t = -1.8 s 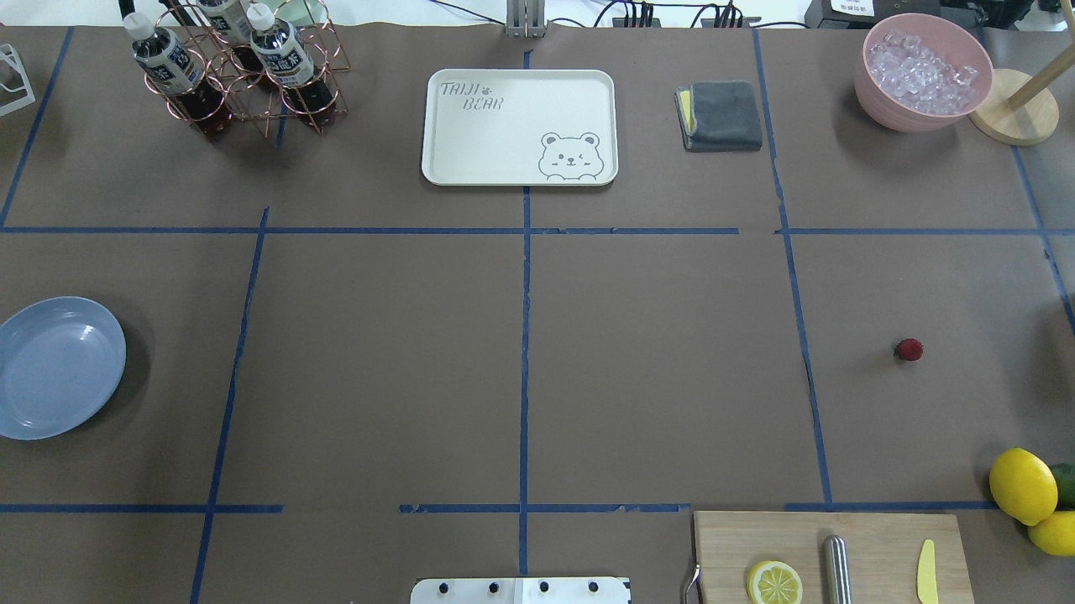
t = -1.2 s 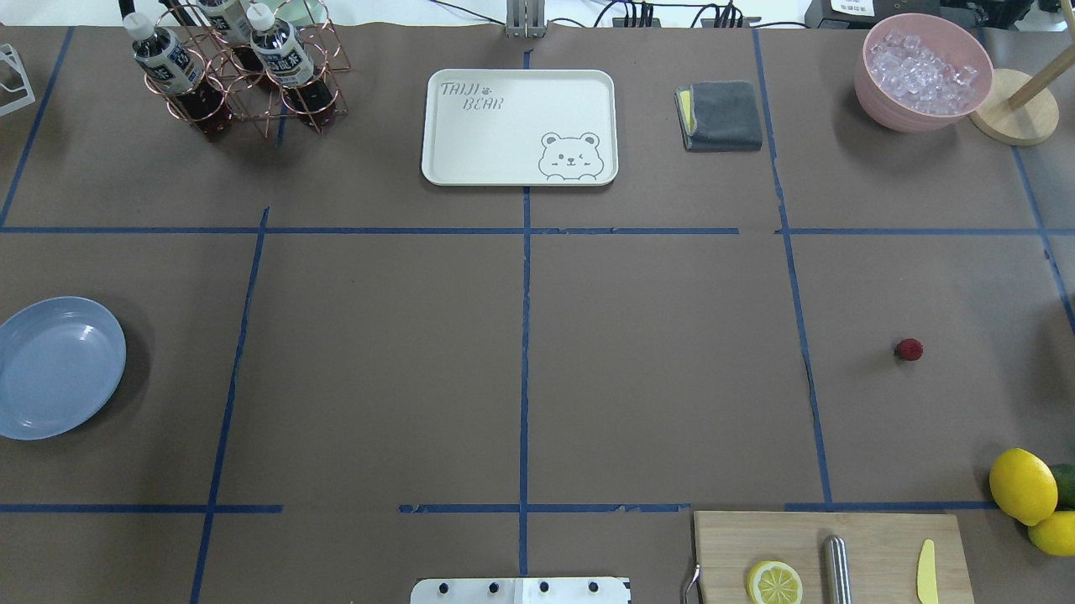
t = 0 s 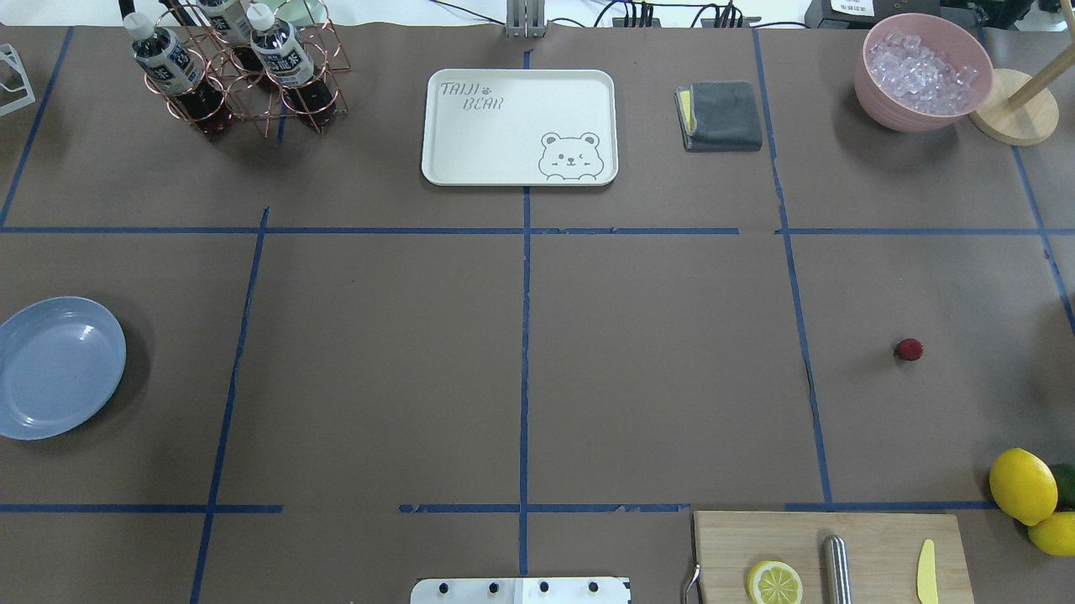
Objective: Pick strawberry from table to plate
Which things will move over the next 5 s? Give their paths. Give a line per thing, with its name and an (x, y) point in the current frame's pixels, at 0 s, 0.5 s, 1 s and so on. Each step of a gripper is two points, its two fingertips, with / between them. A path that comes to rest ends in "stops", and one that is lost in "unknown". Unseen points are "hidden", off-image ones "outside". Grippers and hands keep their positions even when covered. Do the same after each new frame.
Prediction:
blue plate: (50, 367) (50, 367) (50, 367) (50, 367) (50, 367) (50, 367) (50, 367) (69, 360) (112, 342) (320, 323) (473, 338)
robot's left gripper: outside outside outside outside outside outside outside outside (44, 321)/(46, 322) (230, 297)/(232, 297) (431, 336)/(433, 336)

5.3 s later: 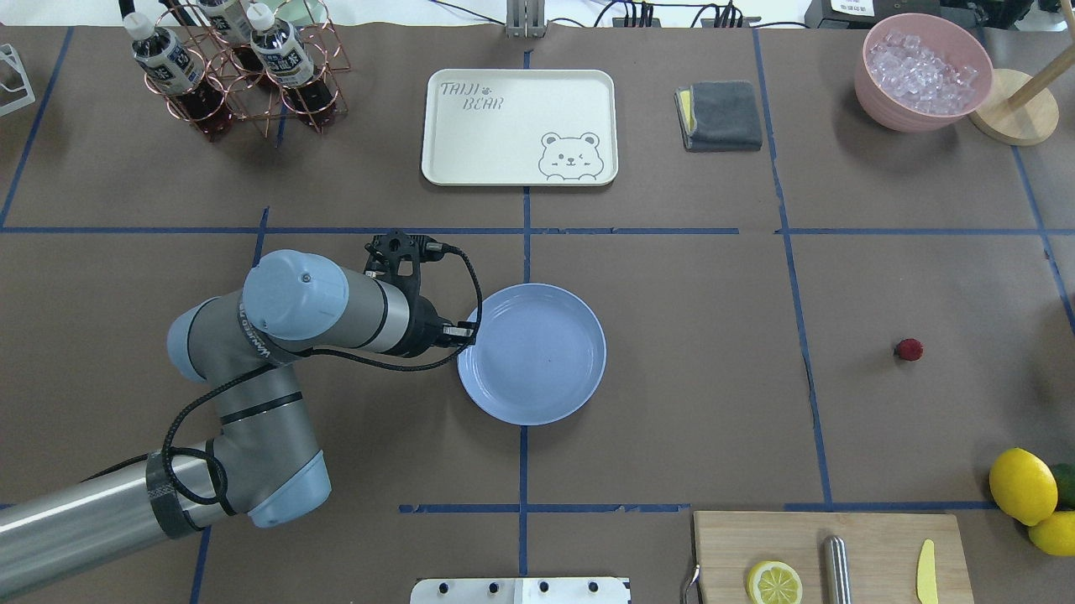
robot's left gripper: (457, 348)/(459, 348) (460, 350)/(462, 350) (456, 351)/(460, 351) (415, 318)/(455, 323) (249, 192)/(307, 219) outside outside outside outside outside outside
robot's right gripper: outside outside outside outside outside outside (1011, 228)/(1066, 209) (956, 287)/(1015, 272) (882, 341)/(941, 329) (876, 357)/(928, 346) (882, 357)/(924, 348)

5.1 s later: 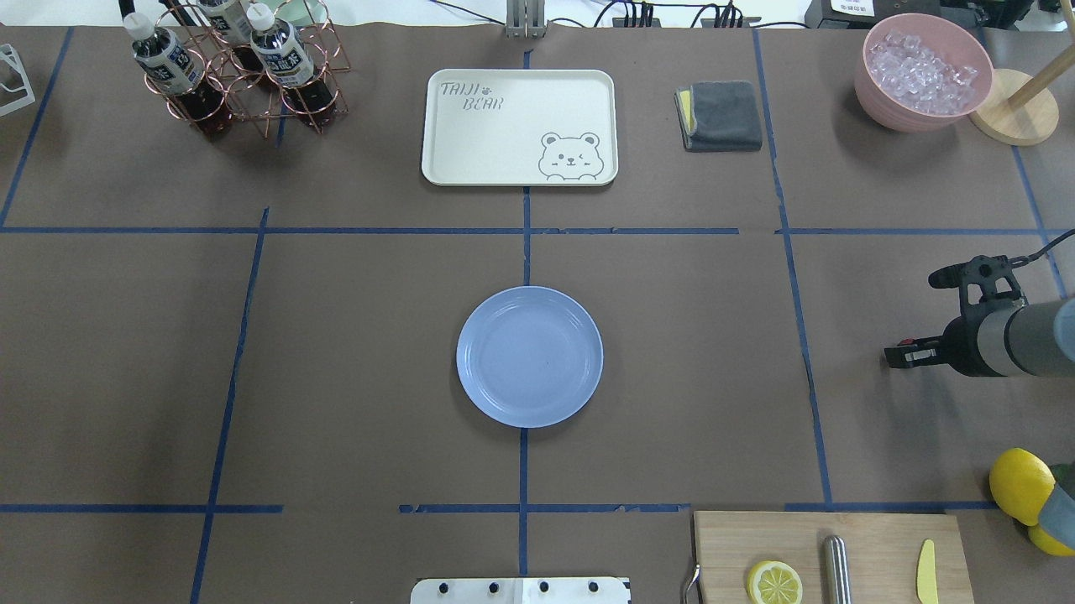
red strawberry: (909, 349) (897, 344) hidden hidden hidden hidden hidden hidden (531, 357) stops
robot's right gripper: (883, 356)/(920, 349) (842, 332)/(862, 328) (690, 303)/(711, 301) (548, 334)/(571, 334) (512, 361)/(534, 361) (519, 353)/(540, 354) (518, 353)/(540, 354) (516, 360)/(539, 360) (498, 357)/(552, 358) (555, 271)/(620, 270) (809, 183)/(872, 167)

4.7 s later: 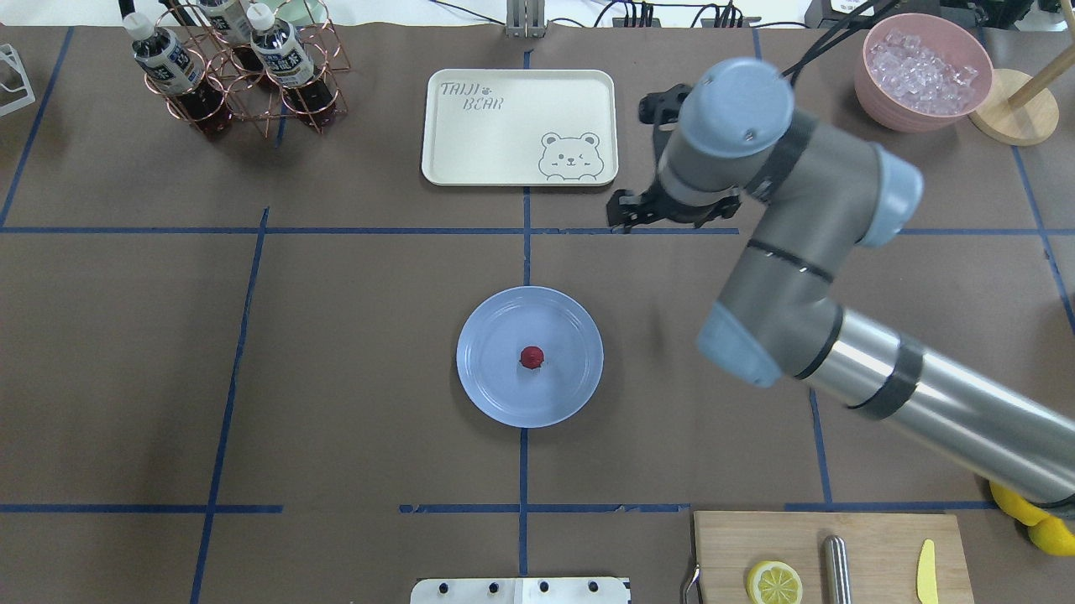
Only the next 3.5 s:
robot's right gripper: (627, 231)/(691, 226) (921, 176)/(984, 156) outside outside stops

